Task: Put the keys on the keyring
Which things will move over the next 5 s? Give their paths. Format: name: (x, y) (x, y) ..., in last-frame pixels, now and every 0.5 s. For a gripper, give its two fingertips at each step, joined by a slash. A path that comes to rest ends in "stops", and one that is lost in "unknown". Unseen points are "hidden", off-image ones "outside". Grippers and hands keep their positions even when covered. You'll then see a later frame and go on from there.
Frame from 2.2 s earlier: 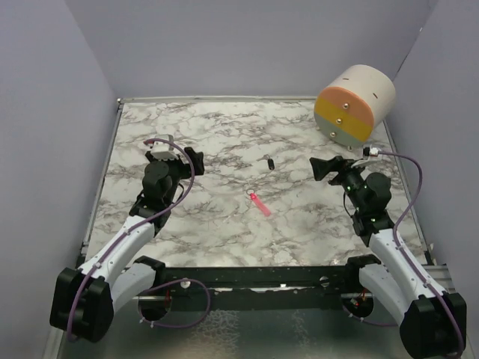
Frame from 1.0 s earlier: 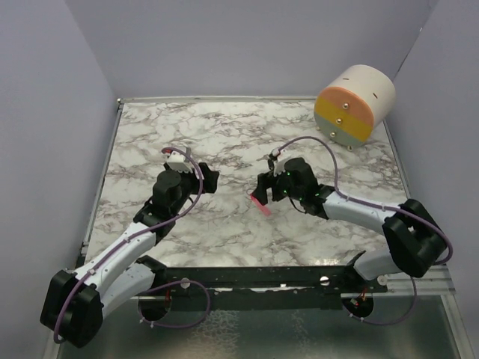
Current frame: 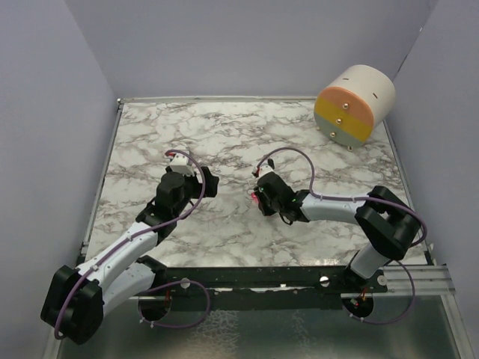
keyring with pink strap: (259, 203) (258, 188) stops
robot's left gripper: (196, 176)/(218, 178) (201, 178)/(221, 181) (220, 181)/(236, 188) (235, 182)/(248, 191) (236, 177)/(248, 186) (237, 176)/(249, 186) (237, 177)/(248, 187) (245, 181)/(246, 182) (245, 182)/(248, 184) (246, 182)/(249, 185) (250, 185)/(250, 185)
robot's right gripper: (260, 206)/(263, 205) (259, 191)/(262, 190) stops

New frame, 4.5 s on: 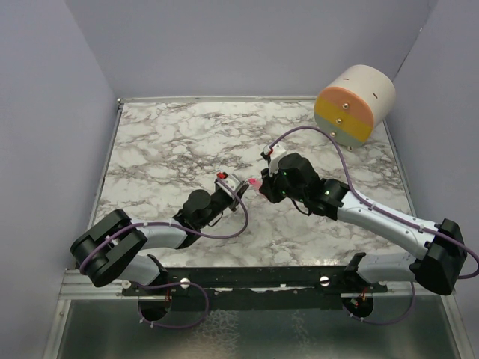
keyring with pink strap: (257, 186) (256, 186) (255, 186) (252, 185) (255, 186) (259, 198) (252, 183) stops
robot's left gripper: (246, 182)/(249, 185) (250, 185)/(251, 185) (253, 188)/(253, 188) (255, 190)/(255, 190) (257, 194)/(257, 195) (259, 196)/(259, 196) (250, 186)/(250, 186) (245, 181)/(245, 182) (247, 179)/(247, 179) (248, 176)/(248, 176) (249, 180)/(250, 180)
robot's right gripper: (260, 189)/(263, 188) (260, 190)/(263, 188) (256, 182)/(258, 181) (248, 178)/(250, 176) (236, 165)/(246, 159) (245, 157)/(261, 150) (255, 166)/(271, 160) (263, 170)/(273, 166) (257, 175)/(263, 171) (255, 178)/(261, 174) (259, 175)/(265, 172)

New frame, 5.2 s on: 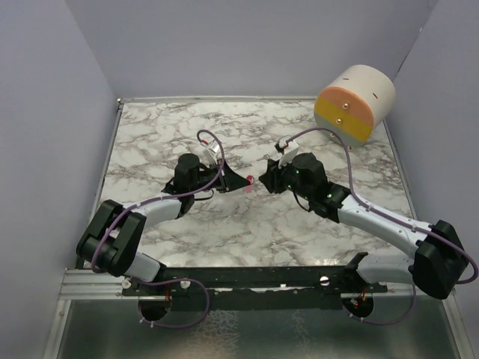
black-headed key: (269, 162) (269, 162) (269, 162) (269, 162) (269, 162) (269, 162) (269, 162) (269, 162) (269, 163) (266, 174) (264, 183)
robot's right gripper: (260, 177)/(266, 174) (258, 180)/(264, 177) (257, 182)/(263, 179) (269, 166)/(276, 165) (275, 157)/(281, 156) (270, 157)/(275, 156) (269, 156)/(272, 156) (270, 155)/(271, 155) (272, 155)/(273, 154) (270, 164)/(271, 164) (263, 179)/(264, 179)

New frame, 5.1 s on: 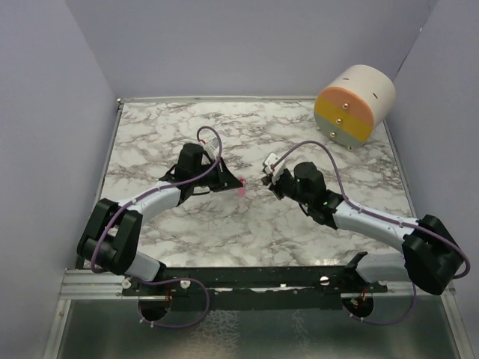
black-headed key: (265, 182) (258, 186) (253, 193) (253, 194) (253, 194) (252, 193) (252, 193) (252, 193) (253, 192) (255, 190) (257, 187)
robot's left gripper: (242, 185)/(242, 185) (245, 187)/(245, 187) (246, 187)/(247, 187) (248, 189)/(248, 189) (248, 190)/(249, 190) (248, 191)/(248, 191) (249, 191)/(249, 191) (249, 190)/(249, 190) (249, 189)/(249, 189) (249, 187)/(250, 187) (248, 192)/(249, 192)
robot's right gripper: (261, 180)/(262, 179) (254, 186)/(254, 185) (251, 189)/(251, 188) (250, 189)/(250, 188) (250, 188)/(250, 187) (250, 187)/(251, 186) (251, 184)/(251, 182) (251, 182)/(251, 181) (251, 180)/(252, 179) (253, 177)/(253, 176) (256, 172)/(257, 171)

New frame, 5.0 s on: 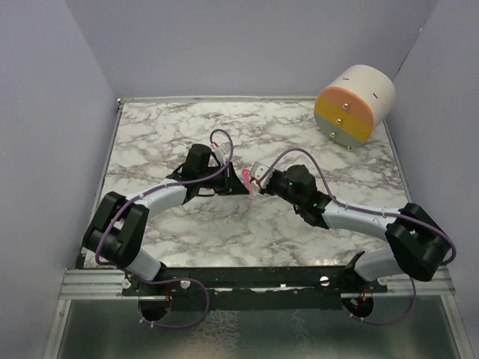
keyring with pink strap: (248, 182) (247, 182) (247, 181) (247, 180) (246, 180) (241, 187) (231, 187) (231, 184) (236, 182) stops
black-headed key: (257, 187) hidden hidden hidden hidden (284, 166) (284, 166) hidden hidden hidden hidden
robot's left gripper: (248, 192)/(249, 192) (238, 192)/(242, 191) (230, 190)/(241, 188) (221, 185)/(233, 183) (209, 177)/(222, 174) (206, 178)/(218, 175) (199, 176)/(211, 173) (195, 175)/(205, 172) (204, 176)/(209, 175) (213, 176)/(218, 175) (217, 179)/(222, 178)
robot's right gripper: (256, 172)/(257, 171) (261, 166)/(261, 165) (271, 169)/(289, 161) (257, 176)/(275, 167) (244, 191)/(260, 184) (232, 196)/(246, 189) (213, 191)/(226, 183) (224, 187)/(239, 179) (245, 177)/(259, 172) stops

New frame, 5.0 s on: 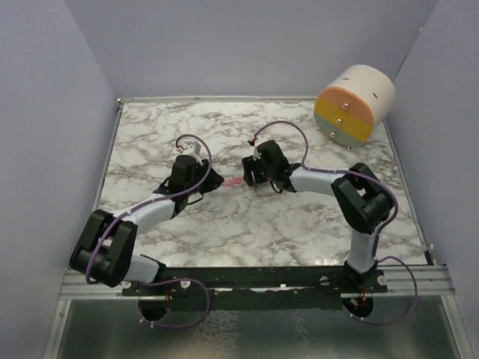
keyring with pink strap: (238, 180) (239, 180) (239, 179) (240, 179) (242, 179) (244, 178) (246, 177) (248, 177) stops
robot's left gripper: (218, 180)/(223, 179) (226, 181)/(231, 180) (228, 183)/(233, 182) (229, 185)/(233, 183) (229, 183)/(234, 182) (230, 182)/(235, 181) (230, 182)/(235, 181) (226, 182)/(231, 181) (226, 177)/(234, 176) (233, 180)/(244, 178) (232, 182)/(242, 180)
robot's right gripper: (244, 178)/(258, 172) (242, 177)/(255, 171) (241, 178)/(255, 172) (243, 177)/(257, 172) (249, 175)/(263, 170) (253, 172)/(268, 167) (262, 173)/(277, 168) (262, 173)/(274, 169) (260, 173)/(271, 170) (268, 172)/(280, 169) (267, 172)/(280, 169)

